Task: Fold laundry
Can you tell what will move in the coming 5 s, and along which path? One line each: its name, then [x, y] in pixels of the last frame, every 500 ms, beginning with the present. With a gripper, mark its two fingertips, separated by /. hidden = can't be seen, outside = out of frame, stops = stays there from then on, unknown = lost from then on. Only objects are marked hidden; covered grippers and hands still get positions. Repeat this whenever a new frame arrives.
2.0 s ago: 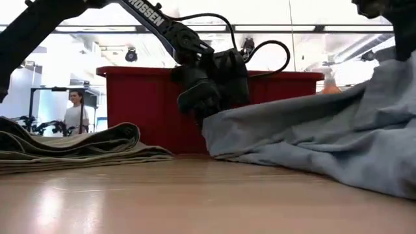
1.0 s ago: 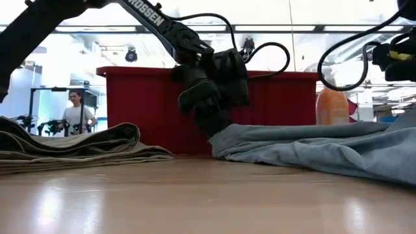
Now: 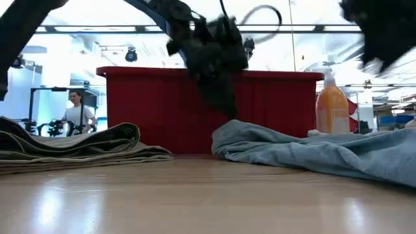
red plastic bin: [211, 111] [208, 111] [206, 110] [207, 108] [208, 106] [208, 103] [203, 102] stops
left gripper: [233, 119]/[237, 117] [227, 84]/[228, 82] [220, 50]/[219, 47] [199, 68]/[197, 65] [173, 98]/[170, 96] [177, 98]/[174, 96] [167, 109]/[165, 107] [183, 74]/[181, 72] [208, 70]/[206, 66] [263, 78]/[261, 74] [258, 88]/[256, 84]
right gripper: [362, 68]/[380, 73] [311, 94]/[323, 98] [260, 120]/[266, 123] [244, 112]/[248, 114] [238, 95]/[241, 96] [237, 93]/[240, 94] [232, 85]/[235, 87] [277, 61]/[279, 64] [306, 81]/[318, 86] [278, 122]/[287, 126] [277, 125]/[283, 128]

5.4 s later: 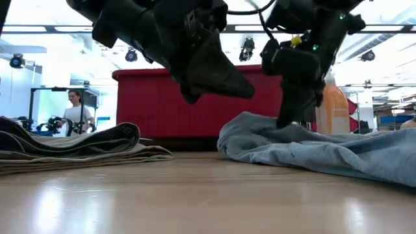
light grey garment: [332, 150] [335, 150] [335, 151] [335, 153] [335, 154] [334, 155] [332, 158] [327, 164] [323, 171] [322, 172] [319, 174]
left gripper: [254, 96]/[252, 92] [254, 95]/[252, 91] [254, 79]/[252, 75] [238, 115]/[237, 112] [238, 148]/[236, 145] [233, 151]/[231, 149] [222, 149]/[220, 146] [203, 139]/[201, 137] [184, 130]/[182, 129] [201, 112]/[199, 110] [207, 153]/[204, 151]
right gripper: [276, 127]/[280, 129] [281, 129]/[285, 130] [278, 123]/[282, 124] [265, 79]/[271, 94] [262, 138]/[269, 141] [279, 136]/[285, 138] [290, 116]/[295, 118] [289, 77]/[294, 79] [289, 38]/[292, 41] [294, 44]/[298, 47] [307, 58]/[311, 61]

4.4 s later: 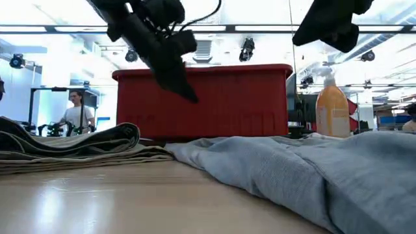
light grey garment: [322, 172] [321, 173] [312, 177] [304, 175] [304, 175] [304, 175] [305, 174] [308, 174] [311, 175] stops
left gripper: [198, 102]/[196, 100] [213, 151]/[211, 150] [181, 158]/[179, 156] [185, 119]/[183, 117] [207, 104]/[205, 102] [222, 122]/[220, 119] [226, 144]/[224, 142] [223, 151]/[220, 149] [217, 154]/[214, 152] [215, 154]/[212, 152] [214, 154]/[211, 152]
right gripper: [292, 42]/[296, 45] [302, 51]/[305, 55] [331, 83]/[336, 86] [294, 89]/[303, 97] [273, 124]/[289, 130] [270, 144]/[282, 147] [261, 140]/[268, 143] [250, 140]/[255, 142] [242, 146]/[248, 148] [255, 141]/[261, 144] [271, 136]/[277, 139]

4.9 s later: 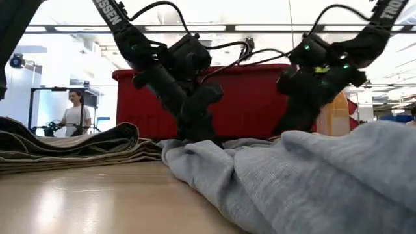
right gripper: [270, 135]/[276, 138] [275, 144]/[284, 147] [297, 145]/[307, 147] [272, 127]/[277, 129] [252, 137]/[263, 143] [254, 143]/[262, 145] [256, 137]/[262, 138] [263, 119]/[268, 119] [277, 130]/[285, 131] [293, 140]/[300, 141] [305, 130]/[311, 130]

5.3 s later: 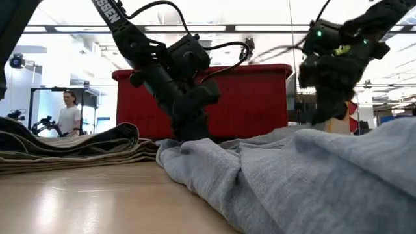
left gripper: [208, 154]/[205, 152] [208, 154]/[206, 152] [207, 154]/[204, 152] [203, 155]/[200, 153] [200, 155]/[198, 153] [200, 155]/[198, 153] [200, 155]/[198, 153] [200, 155]/[198, 153] [200, 155]/[198, 153] [208, 139]/[206, 137] [215, 127]/[213, 124]
right gripper: [311, 124]/[316, 125] [322, 129]/[326, 130] [332, 134]/[337, 136] [341, 141]/[347, 143] [362, 146]/[369, 148] [366, 135]/[373, 136] [364, 142]/[372, 144] [360, 139]/[367, 142] [348, 119]/[353, 122] [305, 112]/[311, 115] [273, 124]/[284, 128]

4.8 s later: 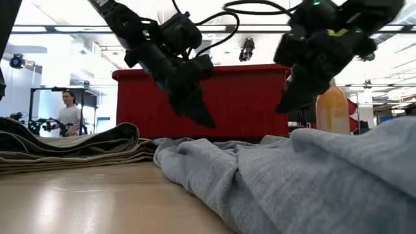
light grey garment: [308, 175] [308, 175] [307, 171] [322, 161] [328, 157] [330, 156] [331, 155] [333, 155] [331, 159] [329, 162] [328, 164]
left gripper: [214, 127]/[213, 125] [216, 125]/[214, 123] [220, 99]/[218, 96] [220, 99]/[218, 96] [216, 113]/[217, 111] [211, 137]/[213, 134] [203, 155]/[207, 154] stops
right gripper: [276, 110]/[283, 114] [270, 144]/[286, 150] [286, 102]/[291, 106] [318, 93]/[324, 95] [333, 91]/[339, 93] [339, 92]/[344, 94] [350, 94]/[355, 95] [367, 98]/[372, 99] [369, 100]/[374, 101] [372, 103]/[376, 104] [361, 119]/[368, 120]

